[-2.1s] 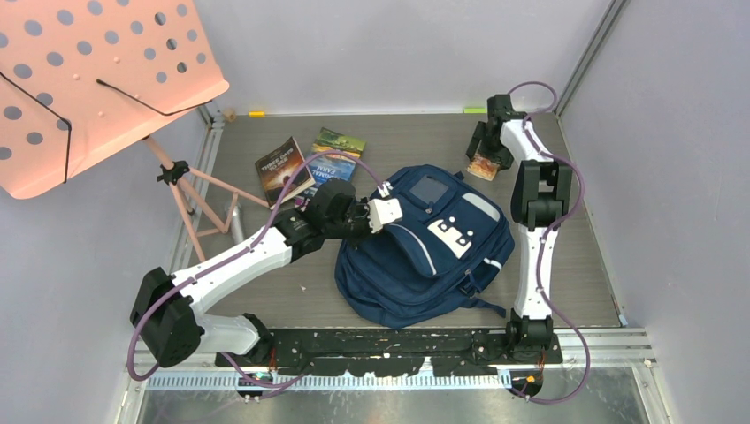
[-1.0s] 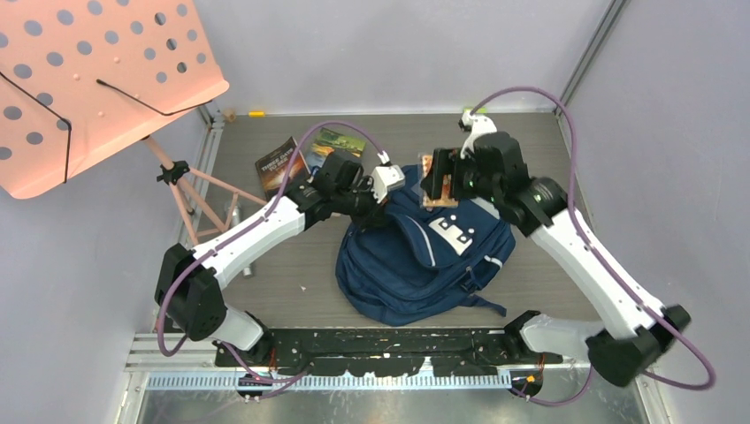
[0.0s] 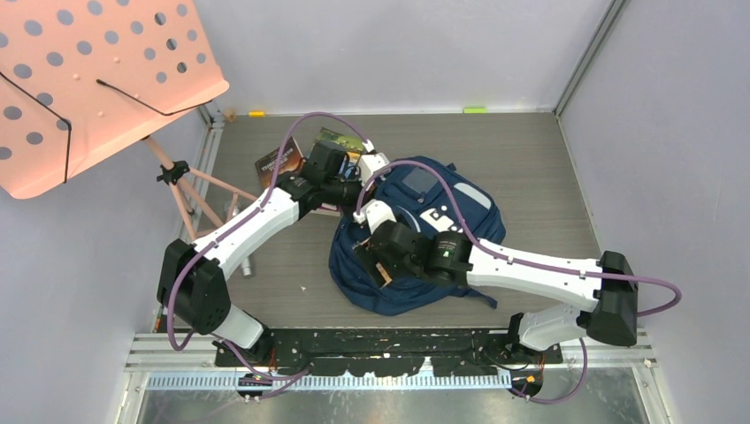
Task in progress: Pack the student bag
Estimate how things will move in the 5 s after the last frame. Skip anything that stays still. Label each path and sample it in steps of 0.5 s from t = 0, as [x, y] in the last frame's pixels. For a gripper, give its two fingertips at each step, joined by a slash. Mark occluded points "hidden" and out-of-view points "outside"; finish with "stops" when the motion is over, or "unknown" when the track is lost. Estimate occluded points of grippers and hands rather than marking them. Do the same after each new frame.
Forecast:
small orange notebook: [375, 262] [401, 224] [404, 222] [407, 222] [407, 224] [406, 228] [405, 227] hidden hidden [424, 238] hidden
robot's left gripper: [377, 212]/[377, 213] [377, 212]/[377, 212] [377, 211]/[377, 212] [377, 211]/[377, 212] [376, 212]/[377, 212] [376, 212]/[377, 213] [376, 212]/[377, 213] [376, 211]/[377, 212] [377, 215]/[378, 215] [399, 233]/[401, 233] [368, 220]/[394, 241]
robot's right gripper: [372, 267]/[397, 245] [383, 245]/[408, 223] [392, 241]/[418, 220] [394, 244]/[423, 222] [387, 247]/[418, 225] [390, 255]/[408, 241] [402, 245]/[407, 242] [400, 245]/[418, 232] [406, 245]/[439, 229] [428, 210]/[464, 212] [418, 216]/[451, 219]

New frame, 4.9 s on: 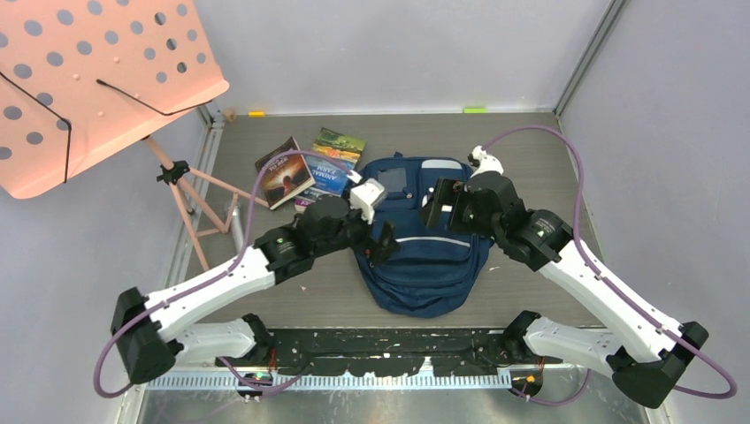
navy blue backpack: [422, 234] [420, 234] [420, 234] [422, 222] [426, 204] [427, 204] [427, 204] [427, 205] [427, 213] stops
robot's left gripper: [374, 221]/[400, 243] [337, 227]/[362, 242] [347, 231]/[369, 247] [358, 229]/[377, 249] [367, 215]/[383, 241] [378, 205]/[392, 229] [392, 222]/[392, 222] [401, 240]/[401, 241] [422, 260]/[422, 261] [389, 249]/[409, 252] [384, 235]/[402, 232]
robot's right gripper: [420, 215]/[453, 219] [436, 236]/[473, 242] [454, 243]/[478, 255] [473, 229]/[474, 230] [475, 204]/[477, 205] [474, 204]/[476, 205] [473, 204]/[475, 205] [478, 205]/[480, 206] [480, 209]/[482, 210] [472, 197]/[497, 207] [429, 250]/[446, 249]

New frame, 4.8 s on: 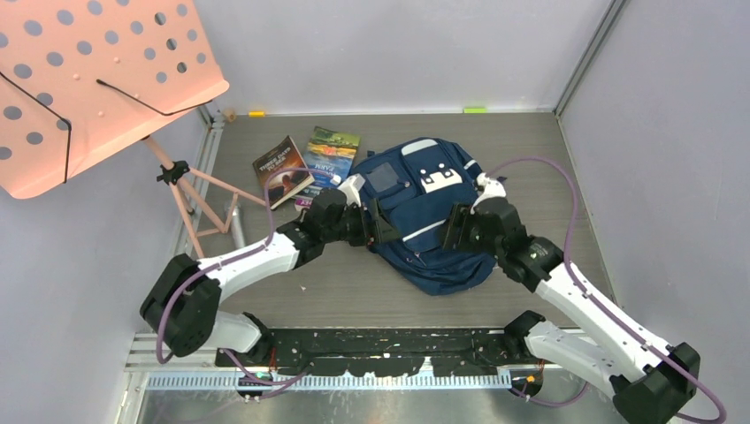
navy blue backpack: [427, 213] [427, 213] [429, 212] [444, 206] [446, 205] [437, 207] [434, 208] [427, 214] [419, 224] [413, 227] [413, 227]
dark brown book: [284, 172] [284, 172] [284, 172] [284, 172] [284, 172] [284, 172] [284, 172] [283, 172] [278, 169] [271, 164] [271, 164]
robot's left gripper: [381, 237]/[400, 234] [390, 237]/[403, 233] [400, 232]/[401, 232] [393, 225]/[394, 225] [423, 226]/[431, 243] [436, 225]/[442, 249] [441, 236]/[442, 237] [430, 239]/[430, 241] [404, 251]/[405, 253] [409, 238]/[421, 262] [455, 226]/[466, 249]
robot's right gripper: [437, 232]/[456, 234] [417, 262]/[432, 258] [429, 258]/[430, 258] [471, 248]/[472, 248] [463, 250]/[463, 250] [455, 249]/[455, 249] [457, 248]/[457, 248] [482, 238]/[482, 238] [487, 232]/[487, 233] [484, 223]/[484, 223] [485, 224]/[486, 225]

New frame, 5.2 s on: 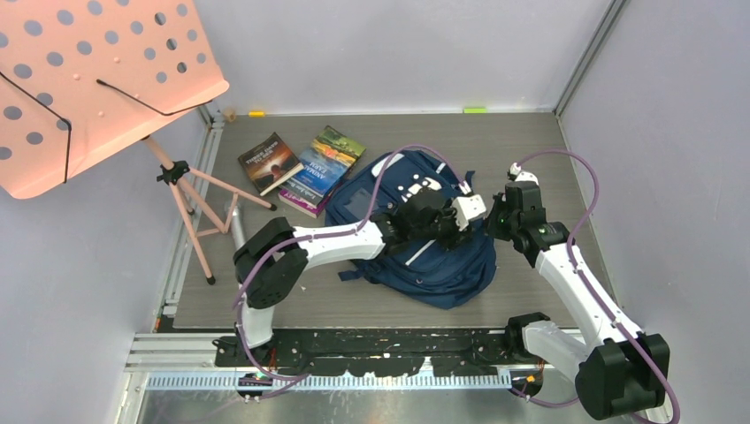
navy blue backpack: [415, 227] [423, 226] [428, 225] [426, 224] [416, 227] [405, 234] [402, 239] [402, 239] [402, 231] [401, 216] [401, 202]
robot's left gripper: [469, 228]/[473, 238] [456, 249]/[456, 249] [470, 229]/[478, 251] [479, 236]/[479, 237] [453, 244]/[454, 245] [435, 252]/[435, 253] [414, 252]/[428, 282] [355, 250]/[386, 261] [371, 256]/[397, 264] [400, 206]/[423, 216] [369, 180]/[396, 193]
robot's right gripper: [487, 225]/[488, 225] [504, 222]/[504, 222] [502, 220]/[502, 220] [502, 221]/[502, 222] [487, 222]/[488, 222] [470, 225]/[473, 224] [464, 194]/[485, 199] [435, 225]/[452, 228] [460, 232]/[461, 232] [477, 238]/[478, 239] [411, 216]/[417, 218]

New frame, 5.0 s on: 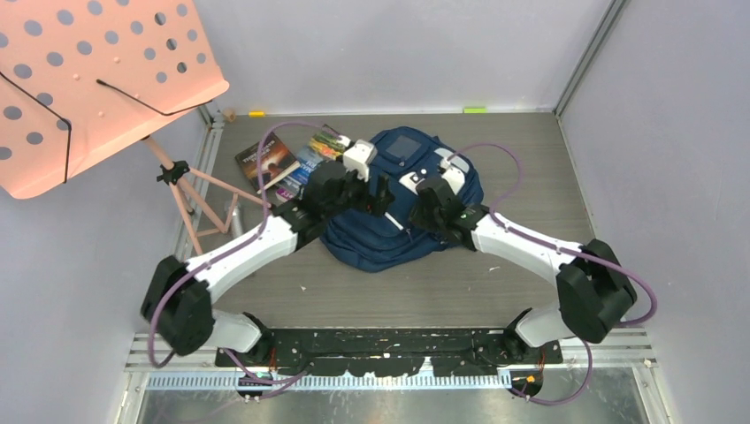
robot's left gripper: [368, 183]/[394, 195] [375, 224]/[392, 246] [391, 222]/[406, 252] [387, 210]/[404, 239] [398, 219]/[399, 221] [386, 205]/[388, 206] [384, 205]/[385, 206] [382, 203]/[383, 204] [381, 202]/[382, 203] [383, 202]/[384, 203] [388, 203]/[389, 204]
robot's right gripper: [409, 215]/[416, 217] [426, 221]/[454, 226] [444, 235]/[472, 241] [445, 246]/[473, 251] [446, 249]/[473, 254] [433, 238]/[450, 236] [428, 235]/[439, 234] [433, 233]/[442, 233] [426, 232]/[440, 228] [425, 232]/[426, 232] [420, 251]/[420, 251]

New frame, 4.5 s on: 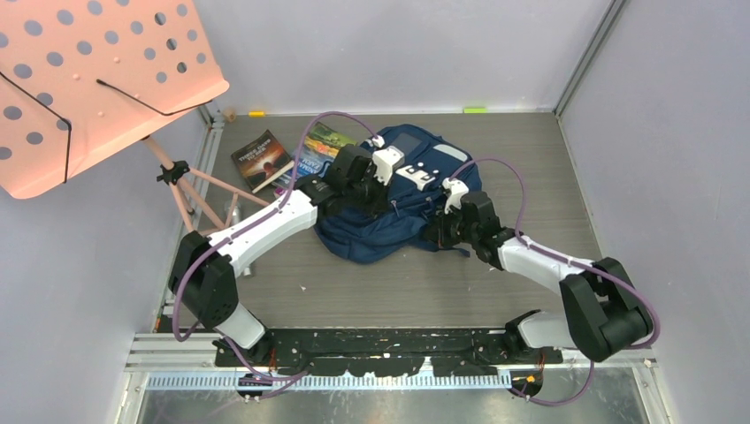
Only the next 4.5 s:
navy blue backpack: [397, 193] [400, 192] [405, 191] [409, 192] [411, 196] [411, 196] [414, 198] [419, 202] [424, 206] [427, 210]
robot's left gripper: [384, 203]/[385, 204] [389, 204]/[390, 205] [407, 205]/[409, 206] [380, 190]/[407, 200] [328, 227]/[349, 228] [336, 240]/[351, 238] [352, 245]/[353, 245] [376, 255]/[376, 255] [381, 261]/[382, 261] [399, 274]/[400, 274]
robot's right gripper: [425, 234]/[426, 234] [417, 254]/[418, 254] [396, 264]/[396, 263] [401, 259]/[402, 259] [418, 262]/[419, 261] [420, 262]/[421, 262] [425, 264]/[425, 263] [417, 268]/[417, 268] [417, 278]/[417, 278] [406, 284]/[407, 284]

